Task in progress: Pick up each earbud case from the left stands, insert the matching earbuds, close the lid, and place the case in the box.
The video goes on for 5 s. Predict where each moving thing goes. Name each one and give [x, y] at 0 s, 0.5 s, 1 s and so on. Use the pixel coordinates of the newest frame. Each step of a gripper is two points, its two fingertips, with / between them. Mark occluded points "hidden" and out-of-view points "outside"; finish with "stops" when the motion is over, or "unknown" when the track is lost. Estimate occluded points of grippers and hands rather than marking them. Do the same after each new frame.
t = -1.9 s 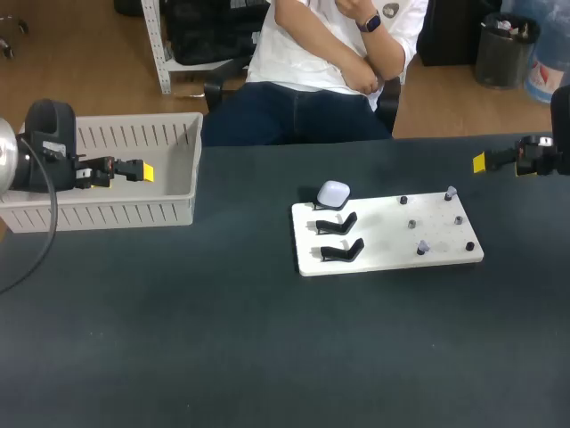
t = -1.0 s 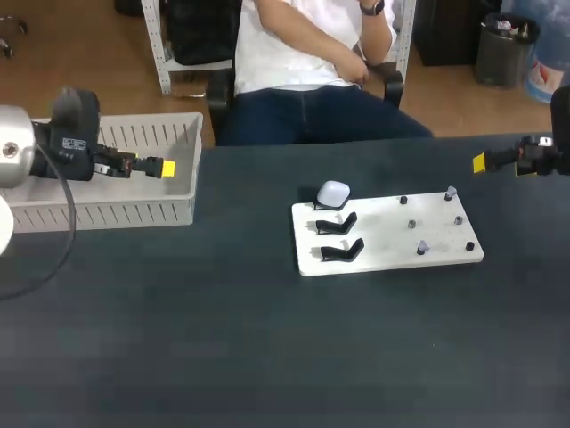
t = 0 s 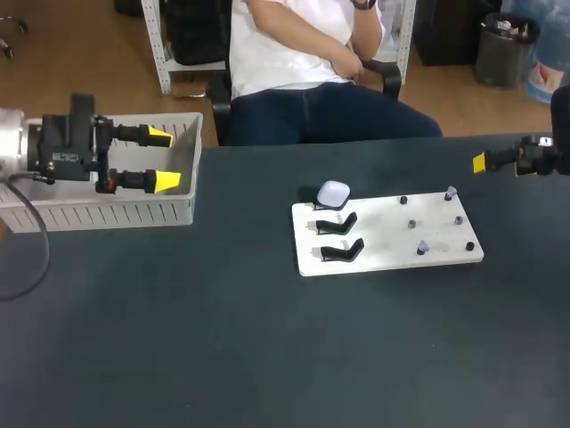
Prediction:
robot's left gripper: [171, 141]/[178, 176] [173, 144]/[179, 180] [217, 158]/[222, 193] [264, 165]/[268, 199] [287, 174]/[295, 207] [303, 179]/[313, 211] [315, 180]/[325, 211] [324, 182]/[333, 211] [328, 187]/[335, 210] [332, 189]/[339, 209] [332, 190]/[338, 207]

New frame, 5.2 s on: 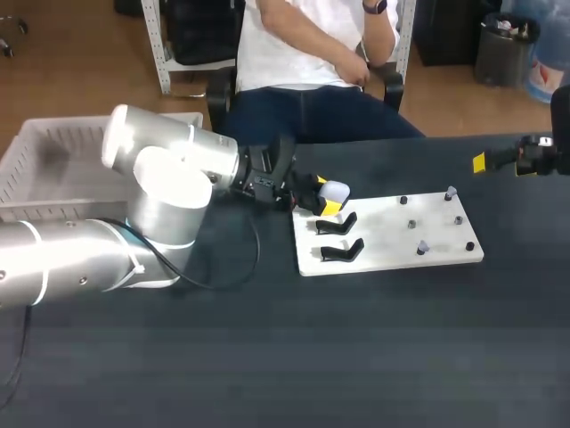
lavender earbud case: [333, 193] [334, 192] [332, 179] [339, 156] [363, 139] [380, 139] [384, 143] [381, 143] [365, 135] [351, 127] [350, 124]
robot's left gripper: [332, 190]/[338, 207] [334, 194]/[337, 204] [334, 188]/[336, 196] [337, 156]/[338, 165] [366, 140]/[367, 150] [383, 139]/[385, 149] [389, 145]/[390, 156] [387, 148]/[388, 159] [369, 141]/[371, 150] [355, 130]/[357, 140] [355, 128]/[357, 138]
robot's right gripper: [478, 167]/[517, 170] [478, 167]/[517, 170] [478, 167]/[517, 170] [478, 167]/[517, 170] [439, 165]/[477, 170] [406, 162]/[442, 165] [401, 155]/[436, 157] [403, 145]/[437, 147] [402, 155]/[436, 146] [426, 182]/[465, 172] [443, 180]/[487, 166]

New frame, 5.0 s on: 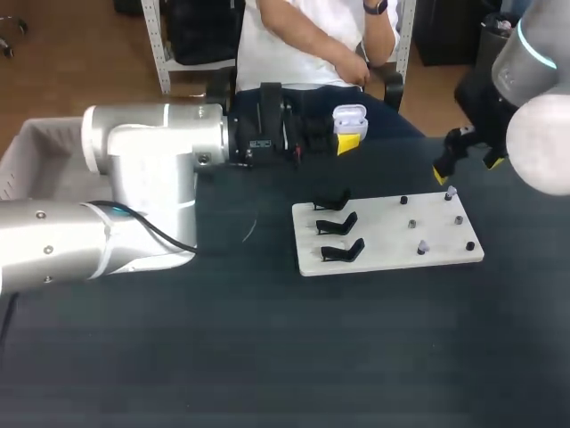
lavender earbud case: [350, 124] [346, 129] [343, 132] stops
lavender earbud: [451, 192] [451, 192] [451, 192] [451, 192] [451, 192] [451, 192] [452, 191] [452, 189] [448, 173] [451, 169] [457, 172]
robot's left gripper: [355, 128]/[357, 138] [350, 136]/[353, 145] stops
robot's right gripper: [443, 180]/[487, 166] [444, 184]/[490, 167] [446, 202]/[490, 183] [439, 209]/[482, 190] [446, 203]/[471, 193] [448, 201]/[466, 193] [449, 199]/[463, 193] [450, 196]/[458, 193] [446, 174]/[455, 171] [453, 177]/[463, 175] [455, 180]/[466, 180]

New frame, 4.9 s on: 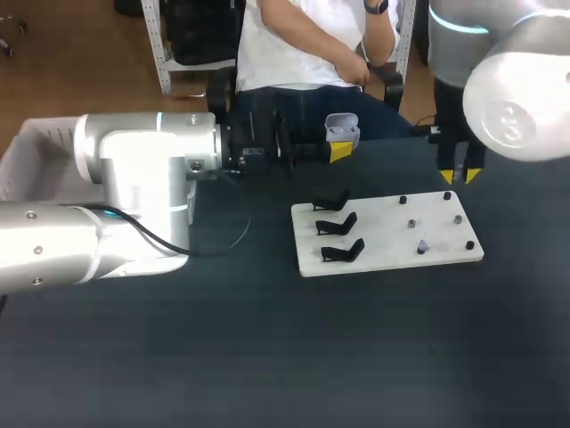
lavender earbud: [459, 173] [450, 170] [436, 162] [414, 145] [389, 135] [364, 124] [350, 120] [349, 123] [348, 125] stops
robot's right gripper: [456, 179]/[466, 179] [445, 176]/[456, 179] [436, 172]/[446, 176] [404, 138]/[413, 143] [368, 117]/[378, 121] [358, 118]/[367, 122] [349, 124]/[358, 128] [349, 125]/[358, 129] [349, 129]/[358, 132] [349, 133]/[358, 136] [343, 130]/[363, 138]

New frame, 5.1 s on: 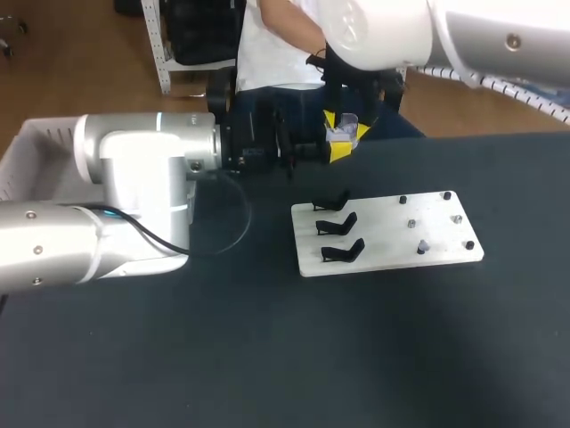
robot's right gripper: [340, 129]/[361, 137] [322, 123]/[378, 136] [358, 170]/[419, 190] [386, 199]/[451, 212] [389, 199]/[454, 213] [400, 226]/[460, 245] [409, 242]/[464, 261] [406, 242]/[459, 260] [412, 247]/[451, 260] [415, 249]/[439, 256] [416, 250]/[435, 256]

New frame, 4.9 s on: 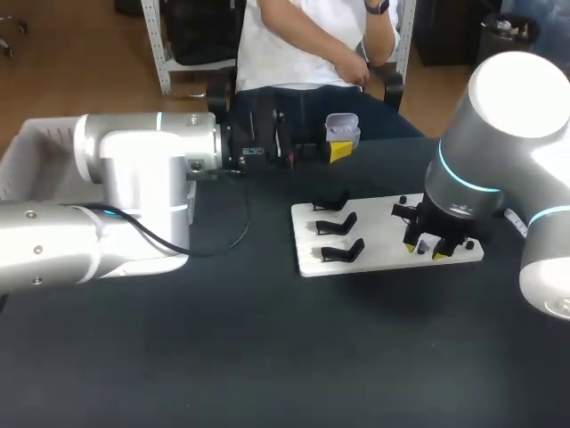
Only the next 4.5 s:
lavender earbud: [423, 246] [423, 246] [424, 246] [420, 240] [410, 210] [384, 203] [376, 174] [368, 144] [360, 120] [350, 120]
robot's right gripper: [416, 250]/[435, 256] [416, 250]/[432, 255] [420, 251]/[430, 254] [416, 244]/[425, 246] [403, 215]/[413, 214] [378, 208]/[387, 203] [380, 205]/[388, 200] [370, 156]/[378, 151] [354, 123]/[361, 117] [341, 124]/[348, 119]

